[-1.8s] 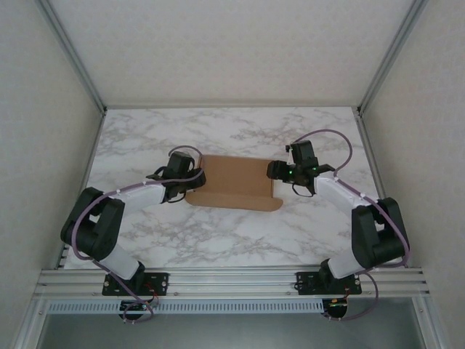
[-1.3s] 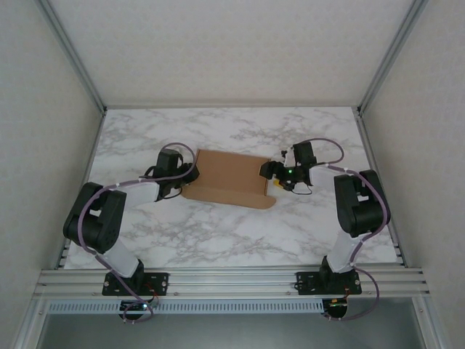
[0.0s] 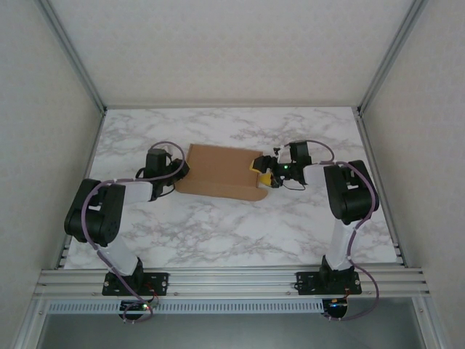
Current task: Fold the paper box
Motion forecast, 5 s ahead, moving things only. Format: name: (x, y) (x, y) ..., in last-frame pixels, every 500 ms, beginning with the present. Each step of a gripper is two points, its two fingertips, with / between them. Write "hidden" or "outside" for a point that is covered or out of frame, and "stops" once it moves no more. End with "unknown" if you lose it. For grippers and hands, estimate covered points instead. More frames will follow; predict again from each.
robot's left gripper: (184, 168)/(187, 167) (185, 171)/(187, 169) (187, 173)/(189, 171) (185, 173)/(187, 172) (175, 181)/(185, 174) (206, 179)/(217, 184) (208, 180)/(217, 188) (210, 184)/(217, 195) (209, 177)/(219, 194) (211, 174)/(217, 184) (212, 175)/(216, 184)
robot's right gripper: (249, 168)/(257, 178) (254, 165)/(261, 175) (261, 174)/(271, 186) (251, 169)/(260, 180) (249, 172)/(255, 180) (250, 173)/(256, 180) (251, 175)/(257, 182) (250, 177)/(255, 185) (247, 178)/(251, 186) (247, 179)/(251, 188) (248, 177)/(254, 190)

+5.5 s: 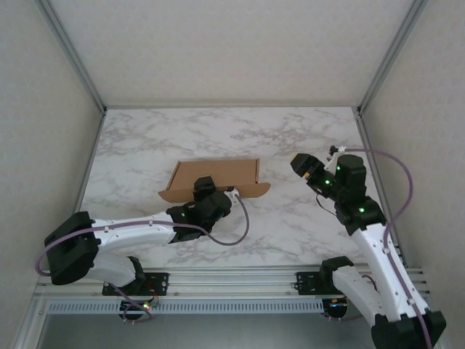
brown cardboard box: (216, 180) (226, 190) (230, 200) (232, 202) (237, 204) (238, 204) (237, 205) stops
robot's left gripper: (208, 178)/(212, 189) (224, 186)/(226, 202) (228, 195)/(228, 208) (230, 192)/(230, 209) (233, 178)/(236, 206) (233, 176)/(236, 204) (230, 182)/(233, 209) (231, 181)/(234, 208) (230, 176)/(236, 204) (225, 173)/(234, 201) (197, 137)/(226, 156)
robot's right gripper: (292, 159)/(303, 170) (246, 163)/(252, 165) (231, 192)/(234, 193) (231, 199)/(234, 198) (231, 201)/(235, 201) (235, 199)/(239, 198) (234, 196)/(239, 194) (235, 195)/(241, 193) (235, 195)/(242, 192) (233, 191)/(242, 188) (234, 184)/(243, 181)

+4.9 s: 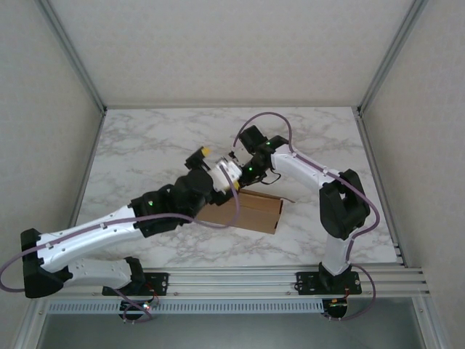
robot's left gripper: (210, 151)/(232, 176) (194, 127)/(223, 130) (221, 155)/(235, 151) (221, 162)/(232, 155) (223, 174)/(235, 169) (217, 184)/(229, 180) (217, 185)/(229, 181) (216, 185)/(229, 181) stops
robot's right gripper: (233, 186)/(243, 183) (245, 171)/(252, 169) (261, 176)/(267, 175) (265, 177)/(271, 176) (266, 178)/(272, 177) (250, 187)/(266, 180) (241, 210)/(249, 188) (237, 208)/(238, 185) (233, 205)/(234, 182) (229, 203)/(230, 186) (231, 205)/(233, 187)

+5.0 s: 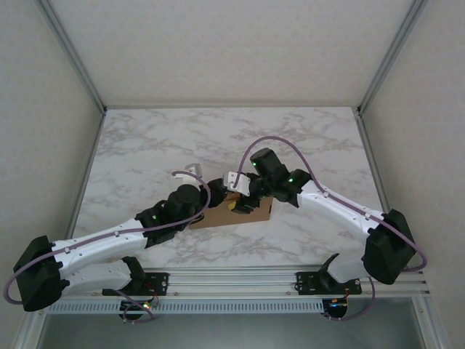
brown cardboard box: (230, 205) (232, 205) (232, 205) (231, 204) (228, 205) (232, 207) (238, 208) stops
robot's left gripper: (212, 184)/(225, 180) (213, 185)/(226, 182) (216, 184)/(230, 183) (217, 185)/(231, 183) (217, 185)/(231, 184) (224, 185)/(238, 185) (234, 186)/(247, 186) (231, 186)/(246, 186) (192, 177)/(206, 172) (190, 189)/(204, 184) (193, 191)/(205, 184)
robot's right gripper: (230, 205)/(232, 187) (264, 168)/(266, 166) (279, 187)/(287, 188) (268, 188)/(276, 189) (261, 185)/(266, 190) (276, 181)/(283, 184) (260, 191)/(263, 194) (257, 195)/(260, 197) stops

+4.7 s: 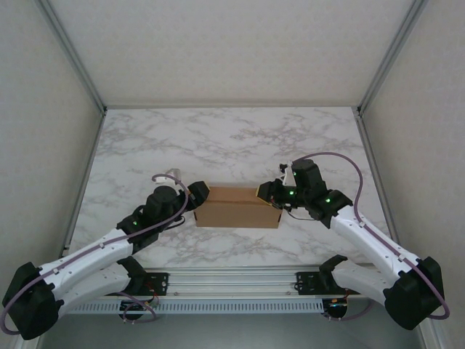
robot's left gripper: (193, 191)/(206, 184) (185, 187)/(199, 180) (174, 179)/(192, 172) (170, 176)/(189, 175) (176, 179)/(194, 195) (183, 175)/(194, 193) (190, 176)/(198, 194) (194, 182)/(197, 191) (194, 183)/(197, 191) (195, 185)/(198, 190) (199, 189)/(199, 189)
robot's right gripper: (256, 194)/(259, 196) (259, 193)/(265, 196) (255, 180)/(266, 175) (269, 192)/(282, 176) (280, 191)/(295, 179) (284, 199)/(298, 185) (286, 208)/(300, 193) (287, 208)/(302, 194) (288, 206)/(303, 192) (291, 205)/(306, 192) (293, 202)/(308, 189)

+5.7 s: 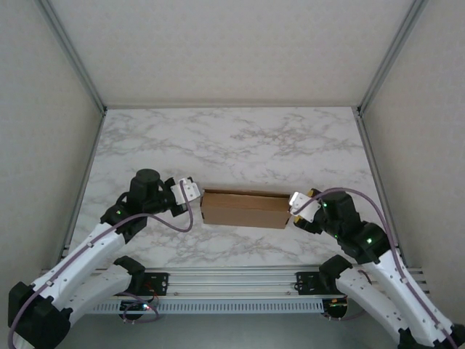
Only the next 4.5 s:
brown cardboard box: (246, 209) (246, 209) (247, 209) (248, 204) (250, 198) (253, 196) (254, 201) (257, 203) (260, 203) (262, 204)
robot's left gripper: (199, 189)/(199, 189) (197, 191)/(197, 192) (199, 190)/(199, 191) (199, 188)/(200, 189) (203, 181)/(204, 182) (209, 177)/(209, 177) (211, 176)/(212, 176) (210, 176)/(210, 176) (215, 177)/(215, 178) (216, 179)/(216, 179)
robot's right gripper: (297, 213)/(307, 196) (295, 205)/(302, 189) (294, 197)/(298, 190) (297, 187)/(297, 187) (296, 184)/(296, 184) (298, 180)/(298, 180) (299, 182)/(299, 182) (298, 181)/(299, 181) (297, 172)/(310, 172) (270, 206)/(270, 206)

